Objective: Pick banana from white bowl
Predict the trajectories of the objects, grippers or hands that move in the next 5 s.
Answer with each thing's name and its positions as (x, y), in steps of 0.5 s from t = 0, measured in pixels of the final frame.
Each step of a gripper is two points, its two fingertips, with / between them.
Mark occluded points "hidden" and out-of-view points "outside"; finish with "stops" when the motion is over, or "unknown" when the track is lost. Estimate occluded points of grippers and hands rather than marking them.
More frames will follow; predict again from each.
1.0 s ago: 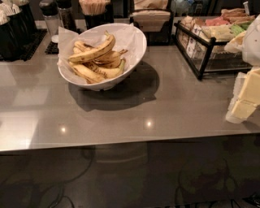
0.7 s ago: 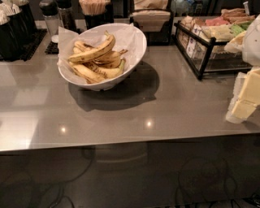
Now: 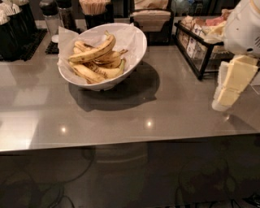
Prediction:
robot gripper: (218, 108)/(206, 40) (186, 94)/(161, 36) (154, 82)/(122, 31) (139, 76)/(109, 27) (141, 78)/(117, 26) (133, 74)/(112, 30) (113, 59)/(92, 18) (105, 60)/(86, 22) (105, 67)/(89, 32) (95, 63)/(86, 40) (89, 58)/(86, 49)

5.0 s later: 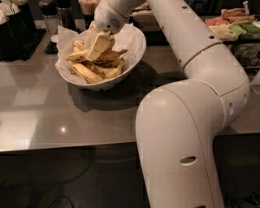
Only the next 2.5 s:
yellow spotted banana: (94, 51) (93, 51) (92, 49) (92, 44) (92, 39) (92, 36)
robot gripper: (89, 58)/(86, 49) (89, 58)/(85, 48) (88, 56)/(84, 46) (92, 52)/(87, 41) (95, 49)/(90, 36) (97, 46)/(92, 33)

